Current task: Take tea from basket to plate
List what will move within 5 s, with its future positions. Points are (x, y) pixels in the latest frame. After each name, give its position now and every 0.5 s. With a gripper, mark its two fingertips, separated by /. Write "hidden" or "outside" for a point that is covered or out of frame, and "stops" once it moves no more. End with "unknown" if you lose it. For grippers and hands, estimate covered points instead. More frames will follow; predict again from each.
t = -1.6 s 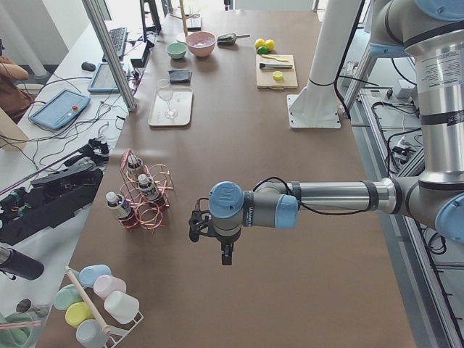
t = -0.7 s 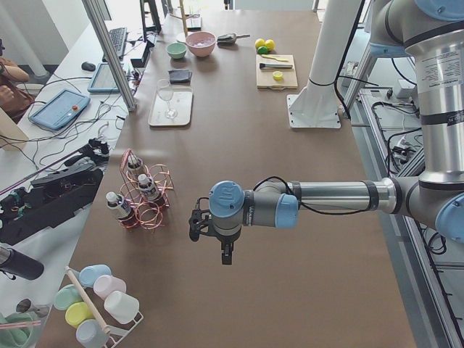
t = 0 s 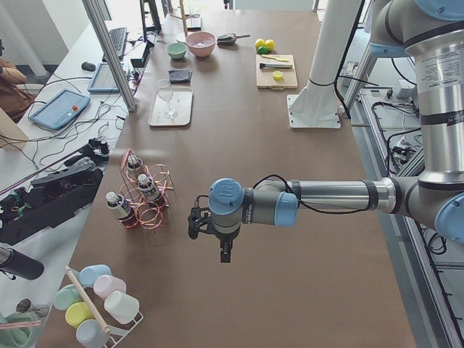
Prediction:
robot's left gripper: (226, 256)/(228, 230) (226, 256)/(226, 229) (226, 256)/(226, 229) (225, 252)/(225, 226) (212, 236)/(204, 212) (182, 203)/(164, 184) (153, 177)/(128, 164) (137, 168)/(111, 160) (140, 164)/(115, 157) (140, 170)/(116, 163) (137, 170)/(118, 165)

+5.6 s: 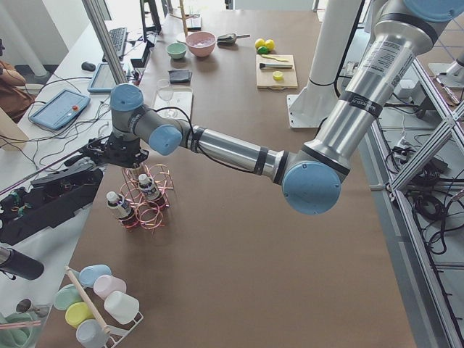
copper wire basket: (146, 193) (161, 178) (176, 163) (191, 147) (206, 127) (221, 107) (234, 93) (241, 92) stops
tea bottle with white cap: (136, 170) (151, 157) (165, 143) (180, 128) (195, 110) (211, 92) (225, 80) (233, 81) stops
tea bottle with white cap: (121, 209) (138, 192) (155, 176) (172, 159) (190, 138) (209, 118) (225, 104) (234, 103) stops
tea bottle with white cap: (151, 191) (166, 175) (182, 160) (197, 144) (213, 124) (229, 105) (243, 91) (251, 88) stops
robot's left gripper: (133, 167)/(123, 164) (130, 162)/(124, 160) (145, 140)/(139, 138) (187, 107)/(181, 106) (213, 83)/(207, 82) (225, 67)/(220, 67) (235, 63)/(230, 62) (237, 62)/(233, 62) stops

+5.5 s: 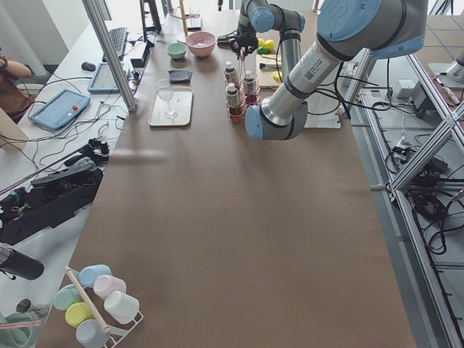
tea bottle with white cap: (231, 79) (235, 79) (238, 79) stops
robot's left gripper: (242, 61)/(238, 61) (245, 60)/(241, 60) (246, 61)/(242, 61) (248, 62)/(244, 62) (250, 62)/(245, 62) stops
robot's right gripper: (220, 13)/(219, 9) (216, 20)/(212, 16) (218, 28)/(210, 26) (218, 36)/(208, 34) (224, 43)/(210, 42) (228, 44)/(213, 43) (240, 46)/(224, 48) (249, 51)/(233, 53) (250, 53)/(234, 54) (254, 60)/(237, 61) (253, 65)/(237, 64)

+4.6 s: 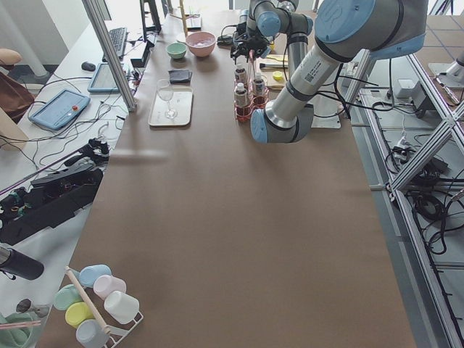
copper wire basket: (251, 93) (251, 93) (252, 93) (251, 93) (250, 93) (249, 93) (249, 93) (249, 93) (247, 92) (238, 90) (222, 107)
tea bottle with white cap: (241, 80) (241, 80) (241, 80) (240, 76) (239, 70) (237, 63) (226, 56) (200, 56) (178, 57) (169, 67) (170, 75)
tea bottle with white cap: (241, 102) (242, 102) (242, 102) (242, 102) (242, 102) (242, 102) (242, 103) (242, 103) (240, 102) (228, 101) (211, 119)
tea bottle with white cap: (259, 90) (259, 90) (260, 90) (259, 90) (258, 90) (258, 90) (258, 91) (258, 90) (256, 90) (246, 89) (231, 105)
robot's left gripper: (252, 63)/(247, 63) (253, 64)/(248, 63) (253, 64)/(249, 63) (254, 64)/(249, 63) (254, 63)/(250, 63) (254, 64)/(250, 63) (254, 64)/(250, 64) (254, 63)/(250, 63) (251, 61)/(247, 61) (240, 60)/(236, 59) (225, 73)/(220, 72)
robot's right gripper: (254, 62)/(237, 62) (252, 65)/(237, 65) (250, 67)/(236, 66) (245, 67)/(239, 67) (242, 63)/(236, 63) (240, 48)/(233, 48) (229, 31)/(222, 31) (197, 33)/(192, 31) (175, 43)/(171, 41) (164, 55)/(160, 52) (164, 63)/(160, 59)

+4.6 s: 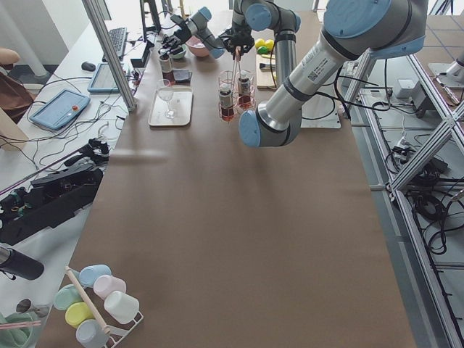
copper wire basket: (236, 90) (219, 111) (203, 132) (186, 153) (169, 174) (153, 193) (141, 203) (141, 206) (141, 208) stops
tea bottle with white cap: (167, 69) (171, 77) (174, 82) stops
tea bottle with white cap: (226, 101) (207, 123) (189, 145) (169, 168) (150, 190) (130, 209) (116, 220) (115, 223) (115, 227) stops
tea bottle with white cap: (244, 88) (228, 109) (211, 130) (194, 151) (178, 172) (160, 190) (147, 201) (147, 204) (147, 208) stops
robot's left gripper: (238, 61)/(233, 61) (220, 77)/(215, 77) (197, 106)/(192, 106) (175, 131)/(169, 130) (154, 151)/(148, 151) (135, 169)/(128, 168) (121, 181)/(115, 180) (120, 185)/(111, 183) (128, 179)/(102, 174) (153, 175)/(128, 166) (181, 188)/(161, 173)
robot's right gripper: (163, 57)/(159, 54) (165, 64)/(162, 61) (173, 71)/(169, 68) (175, 72)/(172, 69) (178, 71)/(170, 65) (176, 63)/(165, 55) (176, 61)/(165, 54) (179, 61)/(170, 56) (193, 58)/(186, 53) (209, 47)/(204, 42) (222, 32)/(219, 27)

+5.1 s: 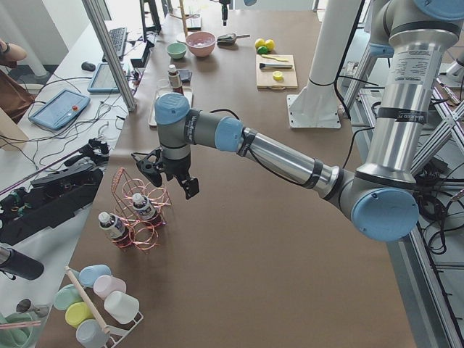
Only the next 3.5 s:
robot's left gripper: (187, 194)/(168, 178) (204, 223)/(193, 201) (223, 244)/(217, 219) (230, 244)/(225, 218) (238, 245)/(236, 220) (248, 247)/(247, 221) stops
robot's right gripper: (224, 29)/(223, 24) (229, 21)/(230, 16) (238, 17)/(240, 12) (241, 17)/(242, 11) stops

